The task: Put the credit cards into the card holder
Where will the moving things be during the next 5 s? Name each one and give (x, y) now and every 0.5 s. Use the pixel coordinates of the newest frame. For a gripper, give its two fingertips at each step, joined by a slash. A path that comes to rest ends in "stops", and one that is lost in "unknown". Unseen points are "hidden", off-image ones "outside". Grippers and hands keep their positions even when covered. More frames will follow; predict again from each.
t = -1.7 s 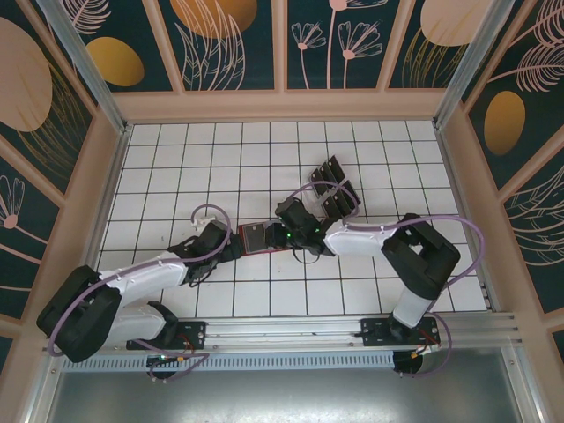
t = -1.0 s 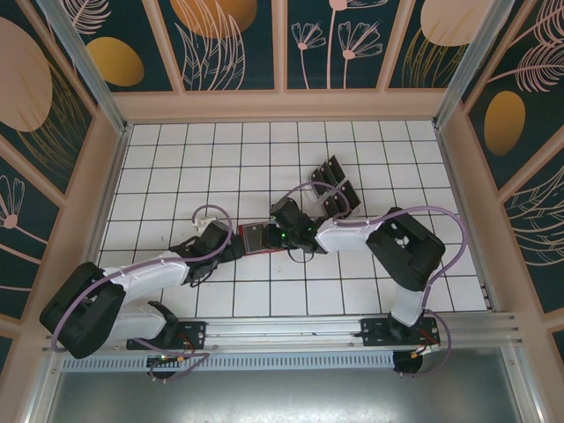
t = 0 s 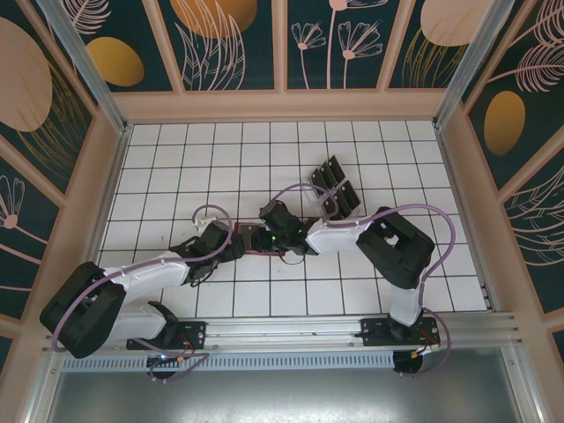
robot's left gripper: (207, 249)/(236, 242) (207, 248)/(236, 241) (209, 239)/(238, 233) (211, 240)/(240, 235) (216, 241)/(245, 238) (226, 243)/(255, 243) stops
robot's right gripper: (254, 242)/(259, 242) (250, 242)/(256, 242) (266, 232)/(275, 233) (273, 232)/(282, 232) (271, 229)/(280, 229) (267, 231)/(276, 231) (266, 231)/(274, 232) (265, 231)/(274, 233) (269, 234)/(278, 236) (265, 231)/(275, 233) (262, 227)/(270, 230)

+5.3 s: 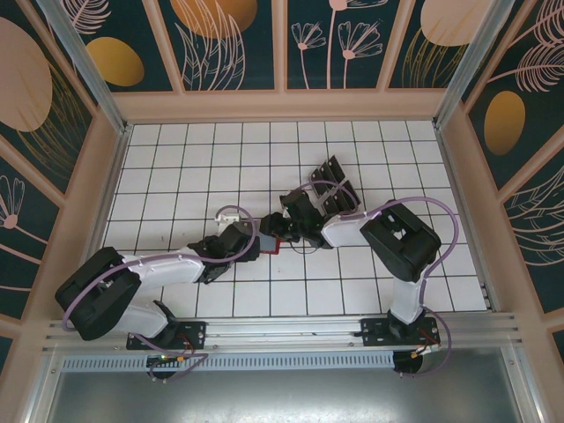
black credit card: (246, 234) (242, 234) (240, 234) (237, 234) (237, 234) (236, 234) (235, 234) (235, 234) (234, 234) hidden hidden
robot's left gripper: (222, 241)/(252, 241) (221, 237)/(251, 238) (220, 239)/(250, 240) (213, 244)/(243, 242) (213, 245)/(243, 242) (213, 245)/(243, 242) (213, 245)/(242, 242) (208, 237)/(238, 232) (200, 227)/(230, 218) (200, 229)/(231, 221) (203, 224)/(234, 216)
robot's right gripper: (262, 227)/(270, 230) (258, 225)/(266, 228) (256, 226)/(265, 229) (257, 221)/(266, 224) (259, 223)/(268, 226) (259, 226)/(268, 228) (253, 225)/(262, 227) (247, 224)/(256, 226) (227, 222)/(236, 224) (229, 224)/(239, 226) (241, 234)/(251, 235)

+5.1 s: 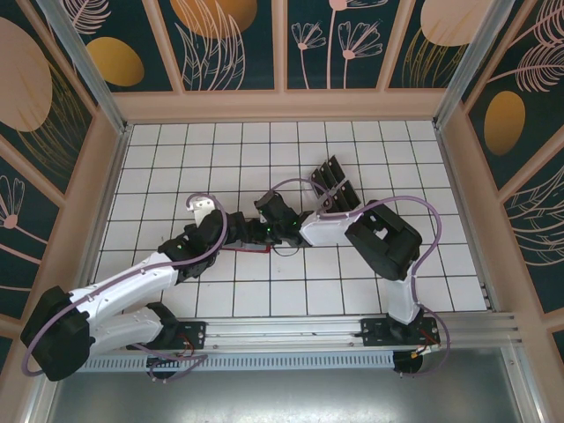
red card holder: (245, 235) (251, 237) (257, 238) stops
black credit card: (331, 207) (331, 207) (331, 207) (331, 207) (331, 207) (331, 207) hidden hidden hidden (319, 208) (317, 202)
robot's left gripper: (204, 223)/(235, 216) (206, 224)/(237, 217) (209, 226)/(239, 220) (214, 219)/(244, 214) (214, 219)/(244, 215) (215, 219)/(245, 214) stops
robot's right gripper: (244, 236)/(254, 237) (258, 238)/(268, 238) (297, 191)/(309, 191) (327, 201)/(339, 199) (331, 204)/(342, 202) (330, 204)/(341, 202) (326, 205)/(336, 203) (330, 208)/(340, 205) (330, 208)/(336, 207) (330, 208)/(334, 207) (331, 205)/(331, 205)

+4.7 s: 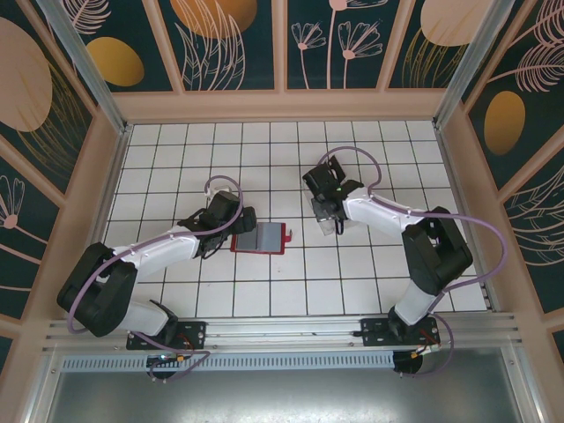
black credit card: (319, 208) (316, 198) (283, 205) (260, 231) (264, 232) (268, 234) (272, 232) stops
robot's left gripper: (218, 218)/(248, 214) (219, 219)/(248, 215) (213, 220)/(242, 215) (209, 221)/(239, 215) (209, 220)/(238, 214) (208, 222)/(238, 216) (211, 228)/(241, 226) (215, 228)/(245, 229) (217, 231)/(247, 233) (213, 232)/(243, 233) (212, 234)/(242, 235)
robot's right gripper: (331, 207)/(332, 207) (326, 197)/(326, 197) (287, 201)/(287, 201) (266, 223)/(266, 223) (266, 230)/(266, 230) (274, 233)/(274, 233) (276, 228)/(276, 228) (281, 224)/(281, 224) stops

